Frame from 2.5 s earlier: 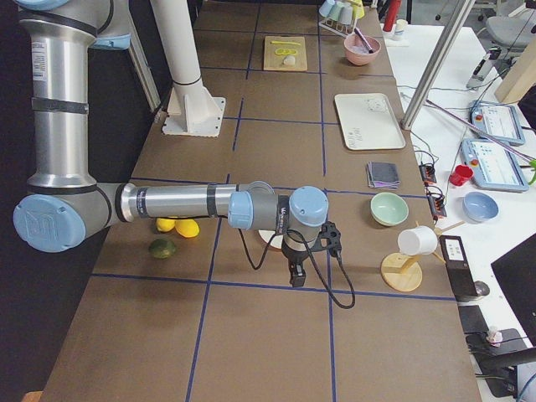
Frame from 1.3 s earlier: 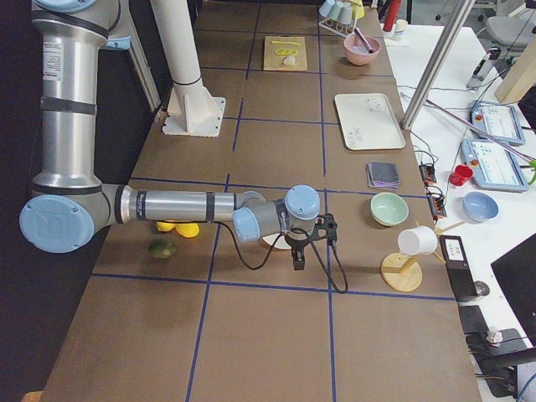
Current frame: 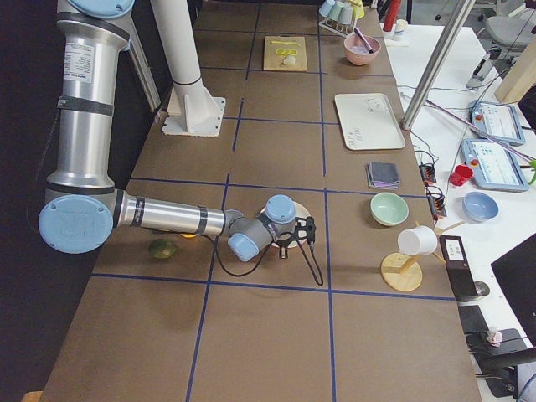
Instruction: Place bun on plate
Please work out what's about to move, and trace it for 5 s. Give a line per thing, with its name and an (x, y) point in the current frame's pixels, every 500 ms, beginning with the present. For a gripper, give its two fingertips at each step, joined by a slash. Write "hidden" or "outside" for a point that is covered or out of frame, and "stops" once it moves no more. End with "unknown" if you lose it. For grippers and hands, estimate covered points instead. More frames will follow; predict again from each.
round cream plate: (284, 224) (291, 202) (302, 158) (304, 125) (294, 116) (290, 116) stops
robot's left gripper: outside outside outside outside outside outside outside outside/(297, 0) outside/(302, 1) outside/(306, 3) (307, 20)/(304, 26)
robot's right gripper: (284, 246)/(284, 250) (295, 224)/(295, 225) (310, 177)/(311, 178) (308, 141)/(309, 142) (295, 131)/(295, 131) (290, 127)/(290, 133) (307, 124)/(306, 140) (337, 149)/(344, 166) (329, 205)/(341, 228) (287, 257)/(293, 286) (281, 262)/(285, 292)

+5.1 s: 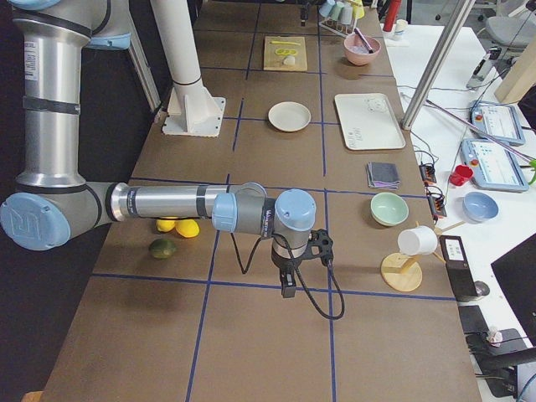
small white bun: (289, 60) (289, 60) (289, 60) (289, 62) (290, 78) (290, 94) (290, 108) (288, 113) stops
robot's left gripper: (306, 23)/(303, 29) (297, 47)/(294, 54) (291, 57)/(289, 64) (290, 61)/(289, 65) (295, 65)/(294, 67) (291, 85)/(292, 88) (289, 111)/(290, 114) (286, 112)/(287, 120) (288, 95)/(288, 106) (297, 41)/(292, 50) (305, 1)/(299, 8)

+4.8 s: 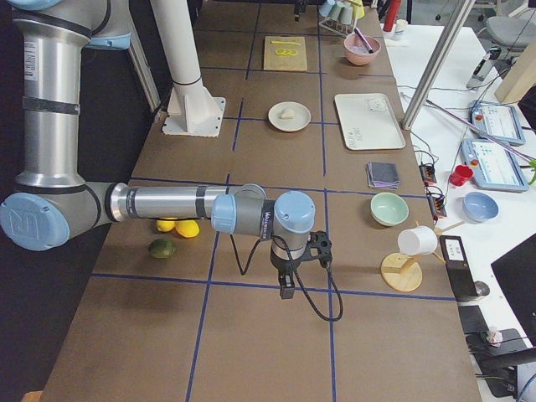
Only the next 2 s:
robot's left gripper: (303, 16)/(297, 24) outside outside stops

